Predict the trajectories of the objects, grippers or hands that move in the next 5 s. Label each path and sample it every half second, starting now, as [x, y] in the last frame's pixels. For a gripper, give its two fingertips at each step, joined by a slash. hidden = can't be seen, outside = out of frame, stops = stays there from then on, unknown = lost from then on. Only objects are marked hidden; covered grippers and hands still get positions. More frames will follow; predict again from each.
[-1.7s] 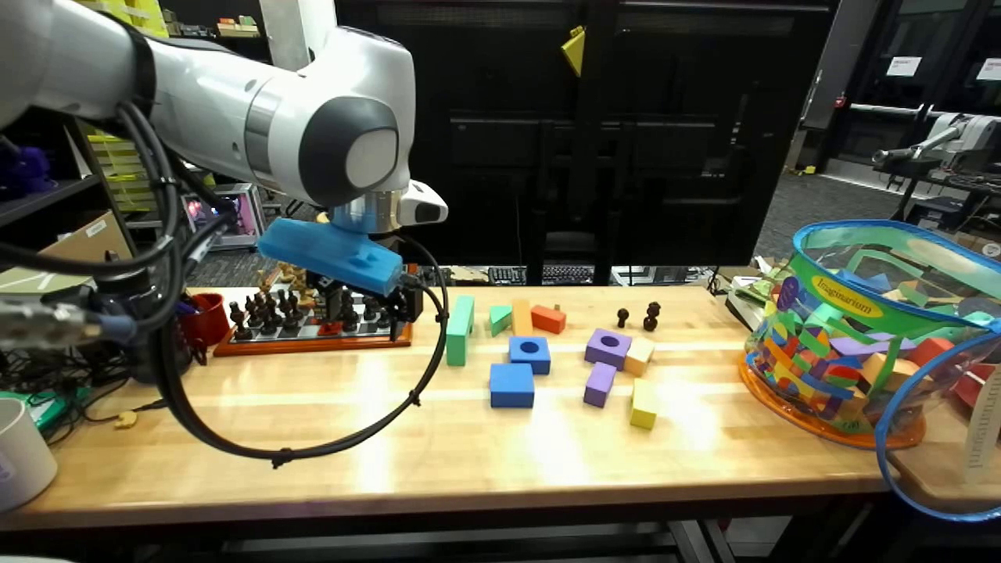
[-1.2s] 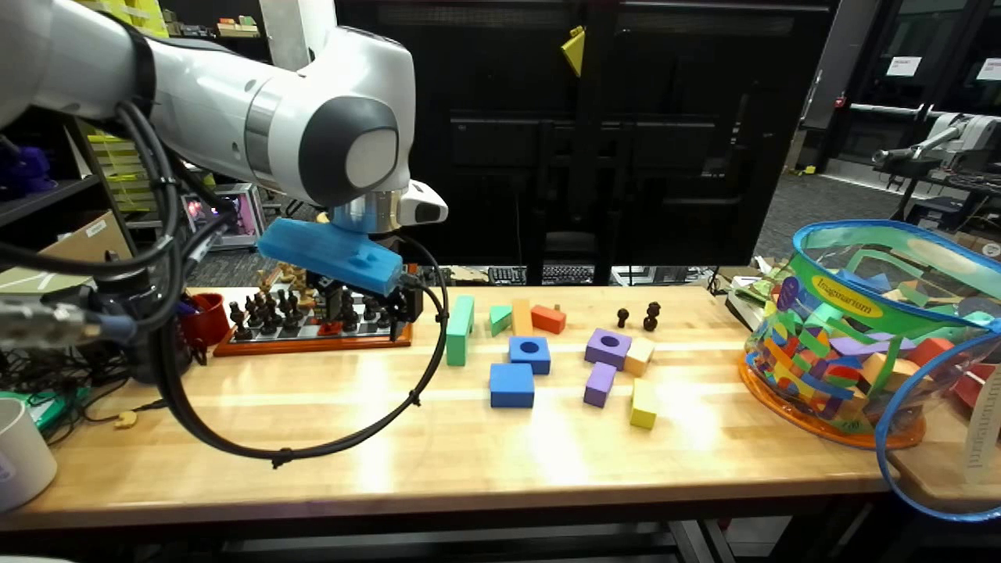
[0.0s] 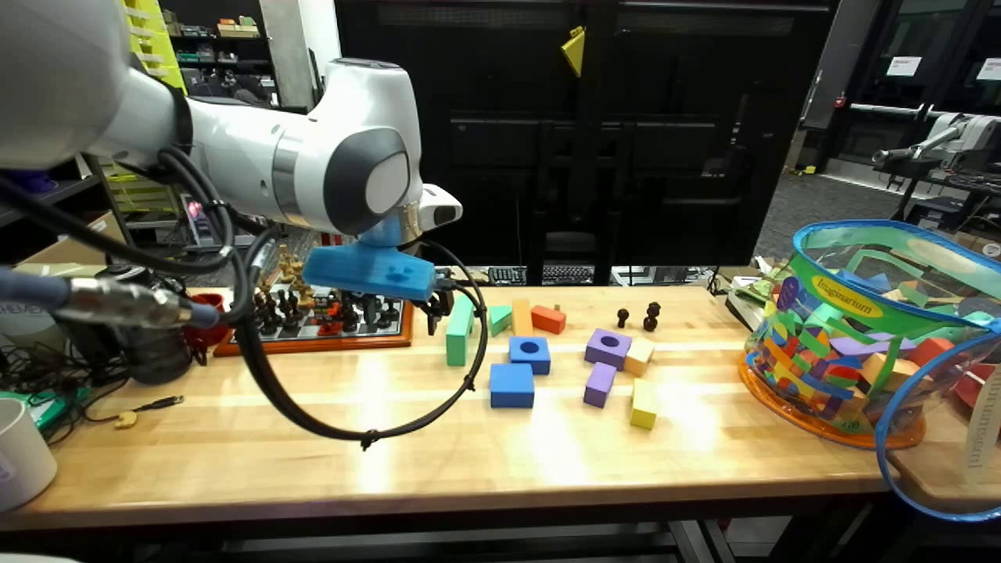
gripper: [431, 332]/[375, 323] [468, 336]/[417, 331] [505, 338]/[457, 334] [515, 336]/[468, 332] [515, 338]/[468, 334] [521, 340]/[476, 338] [527, 339]/[483, 338] stops

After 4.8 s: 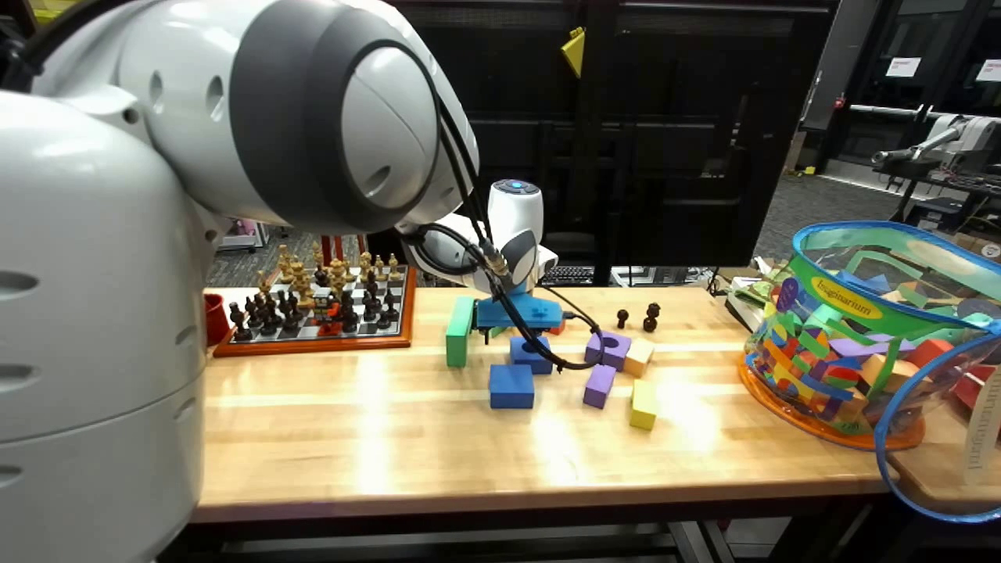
blue block with round hole: [530, 355] [530, 355] [530, 355] [525, 355] [522, 355] [522, 339] [513, 334] [505, 352] [500, 361] [496, 370] [500, 371]
gripper: [531, 342]/[489, 341] [530, 343]/[488, 342] [529, 349]/[486, 348] [519, 362]/[495, 361] [514, 362]/[502, 361] [515, 342]/[503, 343] [507, 336]/[495, 337] [498, 357]/[485, 359] [485, 375]/[472, 376] stops

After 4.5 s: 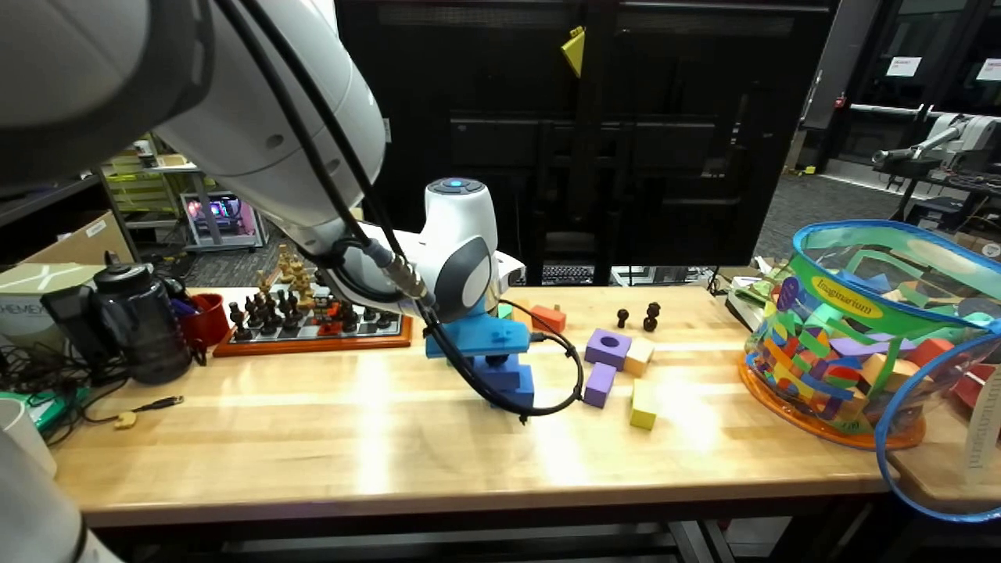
gripper: [489, 373]/[475, 373] [490, 372]/[477, 372] [495, 373]/[481, 373] [496, 371]/[483, 371] [498, 370]/[485, 369] [500, 371]/[487, 371] [505, 373]/[483, 372] [516, 370]/[471, 369] [516, 365]/[468, 364] [516, 359]/[467, 358] [520, 343]/[472, 342]

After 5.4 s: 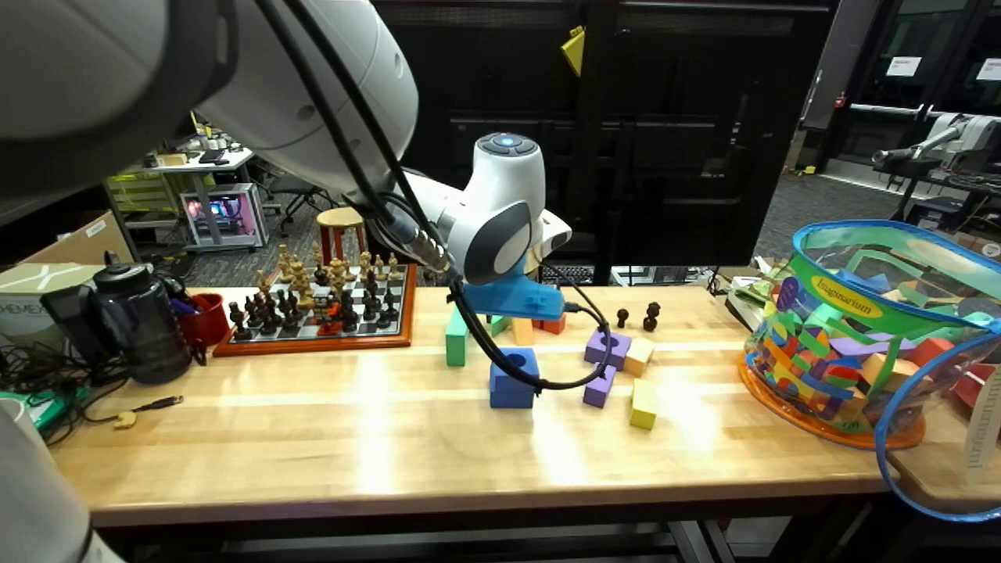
gripper: [539, 325]/[492, 321] [564, 301]/[519, 292] [571, 300]/[528, 290] [582, 318]/[540, 306] [579, 320]/[538, 309] [579, 333]/[537, 320] [585, 342]/[541, 330] [596, 344]/[552, 335] [604, 341]/[561, 332] stops

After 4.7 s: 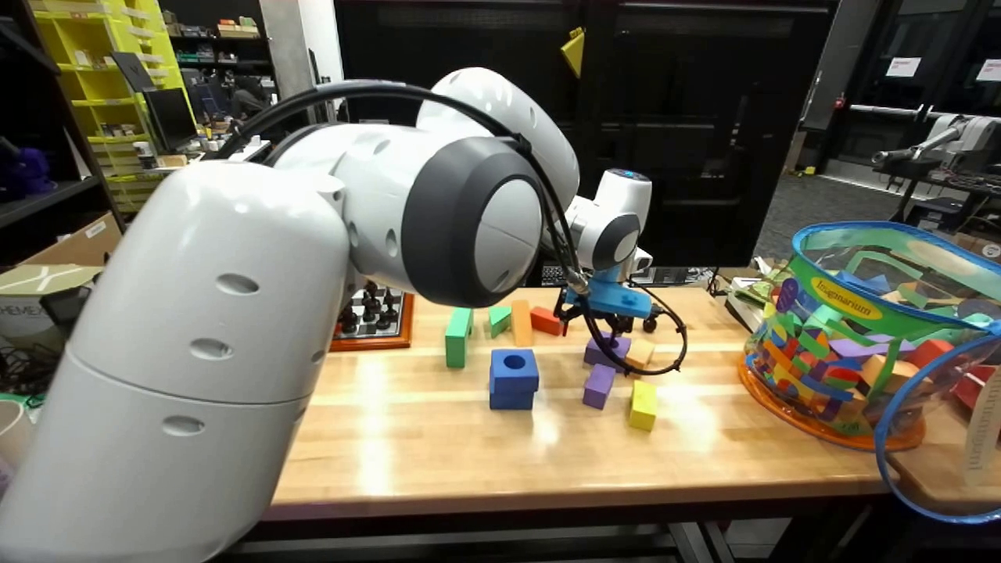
purple block with round hole: [608, 349] [607, 349] [605, 350] [603, 348] [597, 342] [589, 337] [580, 331] [569, 340] [552, 342] [535, 341] [526, 340]
gripper: [608, 342]/[566, 333] [610, 343]/[568, 334] [602, 346]/[573, 339] [594, 344]/[582, 342] [597, 332]/[585, 330] [591, 320]/[578, 318] [572, 326]/[558, 325] [557, 342]/[543, 343] [542, 343]/[528, 344] [522, 342]/[508, 344] [513, 341]/[499, 343]

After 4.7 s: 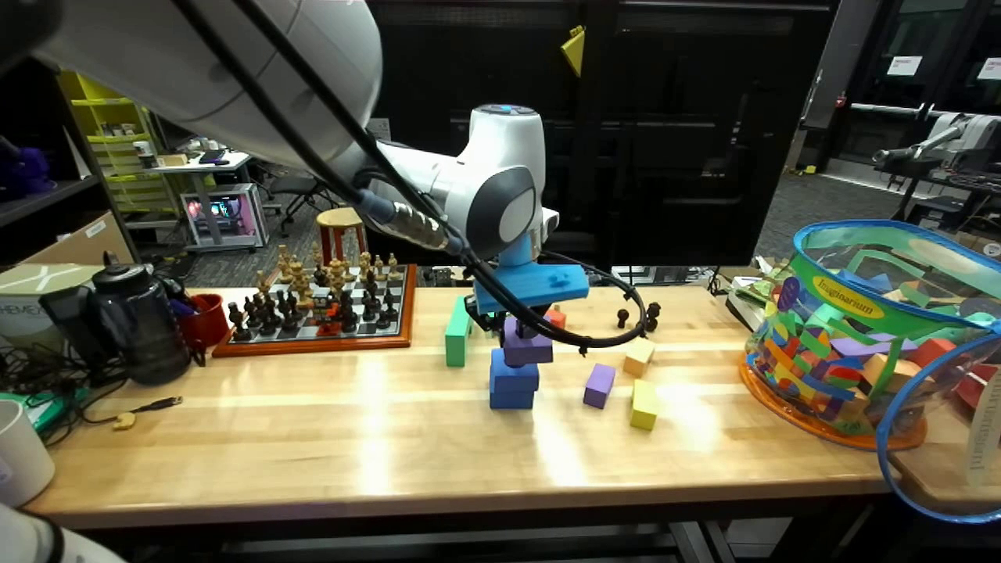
gripper: [518, 341]/[503, 344] [512, 340]/[498, 343] [511, 339]/[497, 342] [509, 341]/[495, 343] [509, 353]/[495, 354] [508, 354]/[494, 356] [506, 354]/[492, 356] [505, 356]/[491, 359] [505, 354]/[491, 356] [514, 349]/[482, 355] [523, 342]/[474, 350]

